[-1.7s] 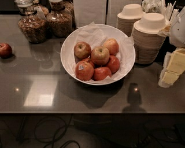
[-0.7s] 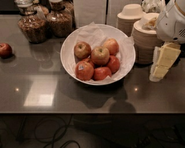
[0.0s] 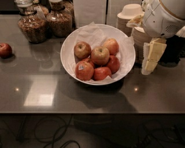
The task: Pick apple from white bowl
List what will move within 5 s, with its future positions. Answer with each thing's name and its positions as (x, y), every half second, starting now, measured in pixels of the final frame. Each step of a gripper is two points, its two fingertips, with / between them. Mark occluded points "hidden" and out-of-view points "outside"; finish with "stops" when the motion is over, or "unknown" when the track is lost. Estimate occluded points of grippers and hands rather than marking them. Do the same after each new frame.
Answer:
robot gripper with yellow fingers: (127, 25)/(145, 73) (127, 24)/(144, 73) (120, 27)/(135, 72) (111, 33)/(127, 73) (104, 36)/(121, 73) (97, 36)/(115, 73) (92, 36)/(111, 72) (92, 37)/(110, 71) (97, 39)/(112, 68) (98, 45)/(107, 64) (98, 45)/(106, 64)

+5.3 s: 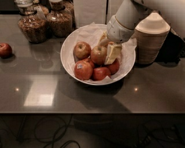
red-yellow apple: (99, 55) (100, 54) (101, 50) (99, 54) (100, 56) stops
robot gripper with yellow fingers: (98, 45)/(106, 64) (99, 44)/(106, 63) (101, 40)/(108, 60) (102, 42)/(104, 44) (102, 41)/(103, 43) (100, 41)/(104, 46) (96, 39)/(104, 56) (95, 25)/(114, 63) (96, 27)/(112, 63) (96, 33)/(110, 64) (95, 36)/(109, 67)

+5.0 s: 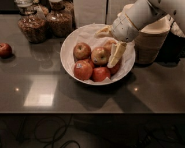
red-yellow apple: (100, 56) (100, 56) (100, 56) (100, 55) (100, 55) (99, 55) (98, 55) (98, 52) (96, 51) (99, 56) (99, 55)
robot gripper with yellow fingers: (95, 36)/(109, 67) (94, 38)/(109, 68) (94, 42)/(108, 68) (95, 45)/(106, 67) (95, 46)/(105, 65) (95, 46)/(103, 64) (93, 45)/(102, 63) (95, 40)/(102, 55) (98, 39)/(101, 42) (98, 39)/(100, 41) (98, 39)/(100, 41)

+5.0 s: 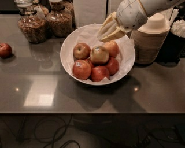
robot gripper with yellow fingers: (98, 39)/(100, 41) (96, 34)/(102, 46) (96, 34)/(102, 47) (96, 35)/(101, 45) (97, 36)/(100, 44) (97, 40)/(100, 44) (96, 37)/(101, 48) (96, 23)/(111, 59) (96, 20)/(113, 62) (95, 24)/(110, 61) (96, 27)/(109, 62)

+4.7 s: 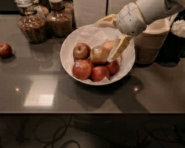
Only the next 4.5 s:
robot gripper with yellow fingers: (95, 25)/(109, 61) (96, 28)/(110, 62) (98, 31)/(111, 63) (99, 34)/(111, 64) (97, 37)/(109, 64) (95, 39)/(106, 65) (94, 41)/(104, 65) (93, 45)/(102, 63) (92, 48)/(101, 62) (93, 48)/(102, 63)

